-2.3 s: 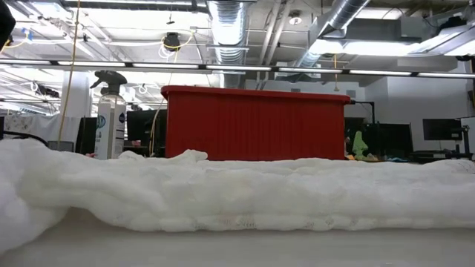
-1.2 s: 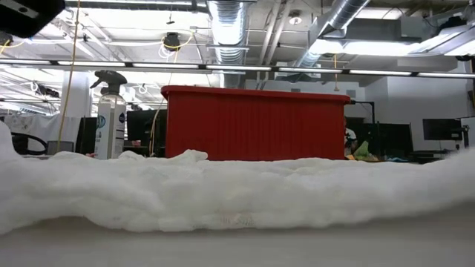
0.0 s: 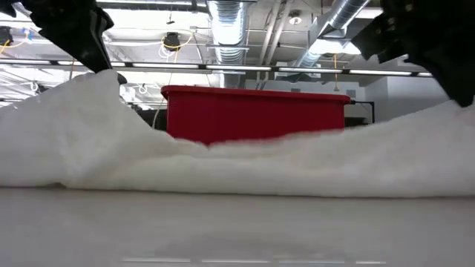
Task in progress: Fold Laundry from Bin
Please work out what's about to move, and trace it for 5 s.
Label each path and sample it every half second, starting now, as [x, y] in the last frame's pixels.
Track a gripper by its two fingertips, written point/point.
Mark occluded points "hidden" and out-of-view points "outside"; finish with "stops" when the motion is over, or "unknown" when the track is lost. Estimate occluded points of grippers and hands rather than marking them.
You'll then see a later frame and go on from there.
white towel: [235, 159] [228, 161] [226, 162] [223, 164] [221, 165] stops
robot's left gripper: [113, 76]/[113, 76] [123, 77]/[123, 77] [110, 107]/[110, 107] [105, 111]/[105, 111] [104, 111]/[104, 111] [67, 122]/[67, 122] [54, 124]/[52, 124] [56, 90]/[61, 87] [5, 107]/[12, 101] outside outside
robot's right gripper: [468, 105]/[468, 105] [452, 137]/[452, 137] [437, 142]/[437, 142] [459, 157]/[437, 155] [397, 108]/[381, 115] [332, 103]/[324, 110] [282, 108]/[276, 117] [267, 108]/[262, 118] [267, 108]/[262, 117] [252, 95]/[246, 104] [186, 62]/[185, 69]

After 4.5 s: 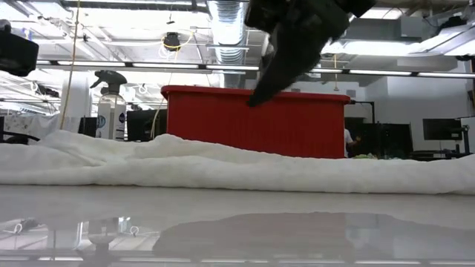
robot's left gripper: outside outside outside outside outside outside outside outside [36, 103]/[37, 102] [16, 120]/[40, 100] [21, 132]/[46, 113]
robot's right gripper: [252, 95]/[246, 104] [186, 62]/[185, 69] [137, 116]/[130, 107] [144, 151]/[135, 138] [148, 149]/[145, 144] [141, 146]/[140, 144] [159, 153]/[157, 149] [147, 117]/[145, 117] [144, 121]/[144, 122] stops

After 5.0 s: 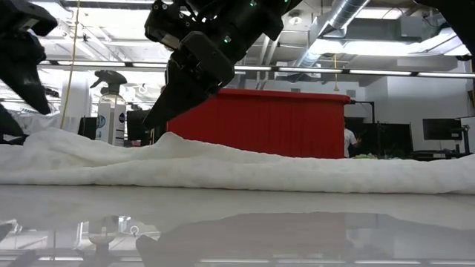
robot's left gripper: [21, 132]/[46, 113] [42, 134]/[65, 116] [65, 101]/[68, 97] [13, 127]/[13, 127] [18, 125]/[23, 121] [59, 89]/[63, 84] [65, 119]/[69, 115] [29, 177]/[34, 174] [62, 133]/[66, 129] [122, 48]/[124, 42] outside
robot's right gripper: [146, 124]/[147, 124] [147, 124]/[147, 124] [147, 124]/[147, 124] [146, 123]/[147, 124] [155, 138]/[156, 138] [163, 157]/[163, 156] [163, 156]/[163, 155] [171, 162]/[170, 160] [165, 137]/[164, 137] [295, 115]/[290, 119] [446, 122]/[454, 128]

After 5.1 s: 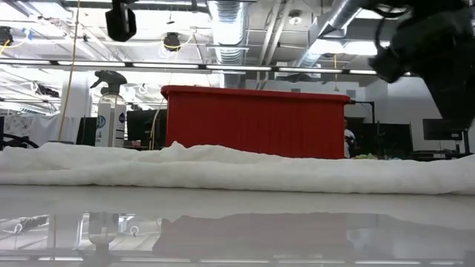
white towel: [226, 169] [226, 169] [226, 169] [226, 169] [229, 169] [240, 168] [254, 160] [236, 159] [195, 156] [168, 158] [160, 157]
robot's left gripper: outside outside [187, 9]/[188, 3] [187, 9]/[188, 3] [209, 30]/[210, 24] [243, 63]/[245, 57] [249, 99]/[251, 93] [250, 43]/[251, 37] outside outside outside
robot's right gripper: [453, 123]/[471, 129] [427, 163]/[471, 171] [428, 184]/[468, 186] [430, 198]/[459, 199] [435, 196]/[436, 196] [400, 165]/[402, 166] [366, 125]/[368, 126] [323, 114]/[324, 115] [241, 108]/[242, 109] [185, 121]/[187, 122] [159, 101]/[185, 120]

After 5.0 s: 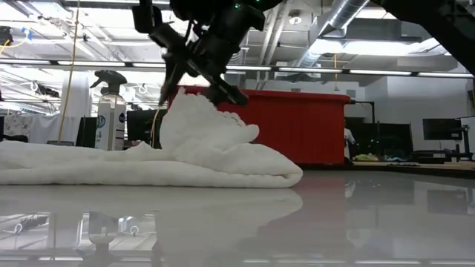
white towel: [160, 157] [160, 157] [160, 157] [160, 157] [160, 157] [157, 157] [157, 157] [153, 157] [150, 157] [148, 158] [145, 160]
robot's right gripper: [159, 101]/[185, 120] [244, 102]/[260, 102] [236, 134]/[248, 134] [219, 112]/[231, 116] [218, 136]/[231, 140] [186, 94]/[197, 104] [263, 137]/[276, 139] [177, 93]/[192, 106] [202, 102]/[212, 107] [200, 131]/[209, 137] [153, 95]/[161, 104]

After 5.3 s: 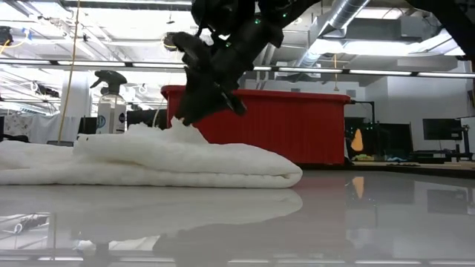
robot's left gripper: outside outside outside outside outside outside [178, 60]/[180, 56] [175, 159]/[178, 157] [163, 172]/[166, 171] stops
robot's right gripper: [175, 114]/[182, 121] [208, 135]/[213, 138] [187, 122]/[193, 126] [223, 133]/[228, 135] [189, 151]/[195, 153] [175, 124]/[181, 129] [211, 123]/[217, 127] [266, 54]/[271, 58] [286, 82]/[296, 88] [259, 131]/[282, 149] [240, 160]/[264, 179]

